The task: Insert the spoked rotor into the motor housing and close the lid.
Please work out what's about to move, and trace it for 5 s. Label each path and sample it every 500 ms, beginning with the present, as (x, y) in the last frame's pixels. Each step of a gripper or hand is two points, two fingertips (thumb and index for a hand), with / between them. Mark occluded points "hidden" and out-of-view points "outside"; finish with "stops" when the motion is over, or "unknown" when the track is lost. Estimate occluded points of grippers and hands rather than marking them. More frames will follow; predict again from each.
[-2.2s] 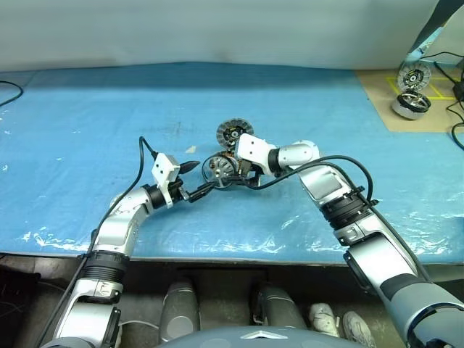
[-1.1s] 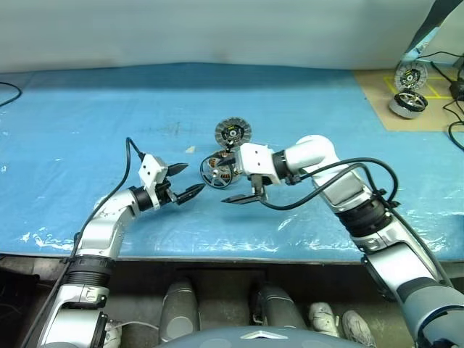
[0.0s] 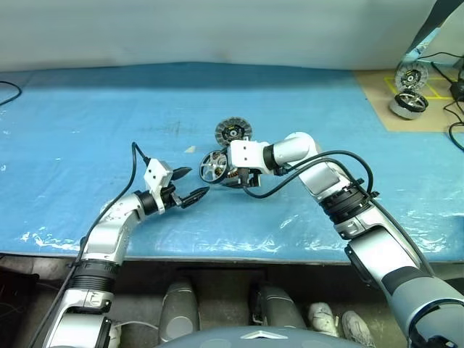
spoked rotor: (214, 167) (203, 171) (194, 175) (191, 176) (190, 176) (190, 176) (190, 176) (199, 164) (211, 149) (223, 134) (223, 134)
left gripper: (192, 168)/(210, 188) (194, 166)/(210, 186) (181, 167)/(199, 186) (160, 167)/(178, 184) (158, 170)/(177, 185) (162, 173)/(180, 189) (165, 173)/(183, 189) (179, 164)/(196, 179) (198, 154)/(212, 166) (217, 144)/(228, 153) (212, 138)/(223, 146)
right gripper: (220, 152)/(220, 184) (221, 150)/(225, 186) (191, 141)/(199, 179) (193, 145)/(192, 177) (186, 159)/(181, 182) (186, 169)/(181, 182) (189, 172)/(186, 177) (202, 159)/(199, 163) (214, 144)/(212, 147) (227, 128)/(225, 132) (227, 128)/(225, 132)

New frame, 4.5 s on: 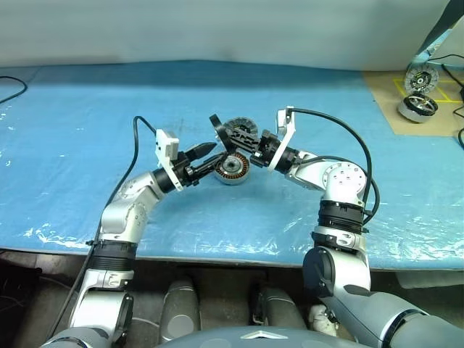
spoked rotor: (223, 134) (223, 134) (228, 130) (226, 132) (223, 136) (227, 135) (226, 134) (231, 132) (231, 130) (212, 118) (229, 152)
left gripper: (217, 144)/(228, 153) (212, 138)/(223, 146) (220, 137)/(229, 144) (219, 138)/(226, 144) (220, 135)/(227, 141) (224, 135)/(230, 140) (223, 134)/(229, 139) (227, 132)/(233, 136) (228, 129)/(233, 133) (210, 117)/(214, 120) (226, 150)/(229, 154)
right gripper: (227, 128)/(225, 132) (227, 128)/(225, 132) (233, 125)/(231, 129) (231, 127)/(228, 130) (228, 130)/(225, 134) (231, 129)/(229, 133) (231, 128)/(228, 132) (235, 125)/(233, 130) (236, 122)/(232, 130) (244, 114)/(241, 118) (265, 128)/(263, 131)

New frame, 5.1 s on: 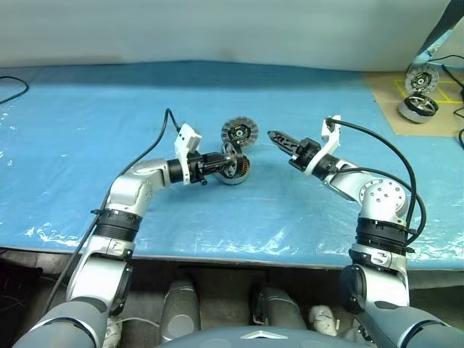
spoked rotor: (232, 159) (230, 146) (230, 153) (230, 156) (229, 156) (232, 159) (235, 165) stops
left gripper: (230, 157)/(232, 161) (228, 145)/(230, 149) (230, 151)/(231, 155) (231, 153)/(232, 157) (229, 154)/(230, 158) (228, 155)/(231, 163) (219, 153)/(227, 173) (214, 153)/(224, 172) (200, 154)/(213, 170) (194, 135)/(212, 144) (219, 126)/(230, 133)
right gripper: (269, 131)/(268, 133) (267, 135)/(265, 138) (267, 147)/(263, 153) (271, 163)/(262, 171) (272, 173)/(262, 183) (272, 174)/(261, 184) (272, 172)/(261, 180) (262, 159)/(255, 163) (233, 158)/(230, 160) (235, 164)/(233, 166) (252, 163)/(250, 165)

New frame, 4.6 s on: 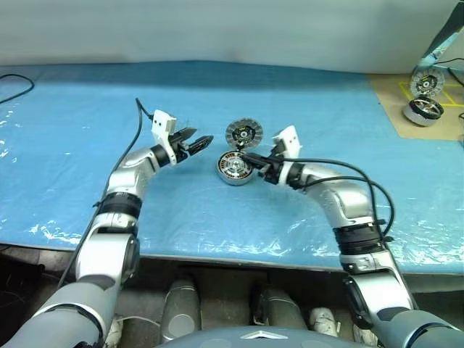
round silver motor lid: (244, 133) (249, 135) (254, 137) (251, 144) (251, 149) (249, 148) (242, 153) (234, 158) (235, 159) (235, 159) (238, 143)
left gripper: (197, 129)/(214, 137) (225, 125)/(235, 132) (253, 122)/(255, 126) (241, 142)/(243, 148) (226, 157)/(226, 164) (214, 164)/(214, 172) (204, 182)/(206, 190) (200, 183)/(202, 191) (197, 185)/(200, 192) stops
right gripper: (243, 154)/(240, 157) (255, 165)/(252, 167) (267, 175)/(264, 177) (272, 174)/(270, 176) (287, 164)/(284, 166) (282, 145)/(280, 147) (257, 147)/(254, 149) (249, 161)/(246, 163) (269, 145)/(266, 147) (276, 160)/(273, 162) (277, 164)/(274, 166)
human hand: outside outside outside outside outside (447, 172)/(444, 165) (438, 219)/(440, 211) (430, 248)/(436, 241) (395, 183)/(382, 169) (269, 177)/(243, 153) (244, 147)/(215, 145)

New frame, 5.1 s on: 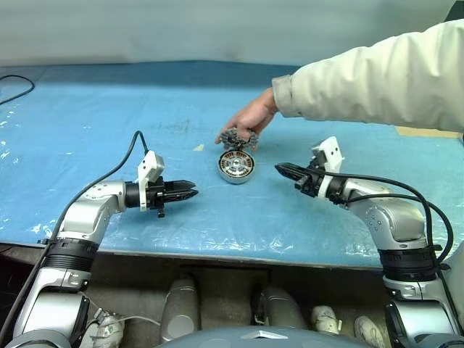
round silver motor lid: (239, 138) (236, 143) (234, 147) (235, 157) (236, 156) (236, 155) (235, 155) (235, 155) (234, 156) stops
left gripper: (196, 185)/(199, 192) (196, 183)/(199, 191) (196, 182)/(199, 189) (196, 181)/(199, 189) (197, 179)/(200, 185) (198, 176)/(203, 183) (200, 175)/(206, 181) (199, 173)/(205, 179) (196, 173)/(203, 178) stops
right gripper: (277, 164)/(275, 166) (258, 156)/(255, 158) (239, 147)/(236, 150) (223, 152)/(220, 154) (231, 143)/(222, 153) (239, 138)/(225, 154) (243, 140)/(226, 158) (242, 143)/(226, 161) (241, 144)/(227, 160) (240, 145)/(225, 161) (236, 146)/(222, 161)

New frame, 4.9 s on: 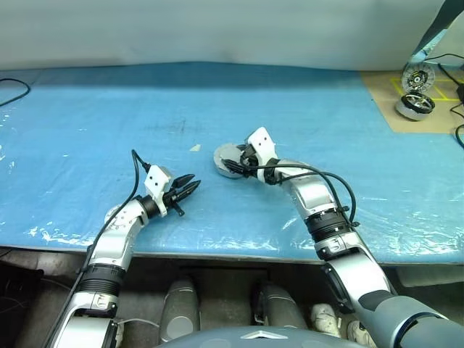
round silver motor lid: (231, 158) (232, 158) (232, 158) (233, 158) (234, 160) (232, 161) (231, 162) (230, 162) (228, 163) (226, 164) (223, 165)
motor housing with copper coils: (232, 162) (232, 163) (233, 163) (233, 163) (234, 165) (232, 165) (231, 167) (230, 167) (228, 168) (226, 168) (223, 169)
right gripper: (236, 146)/(222, 161) (236, 146)/(222, 161) (236, 146)/(223, 162) (237, 147)/(224, 163) (238, 148)/(227, 165) (237, 148)/(224, 165) (234, 151)/(222, 166) (233, 151)/(220, 165) (230, 151)/(218, 165) (228, 152)/(216, 165) (225, 154)/(213, 167)

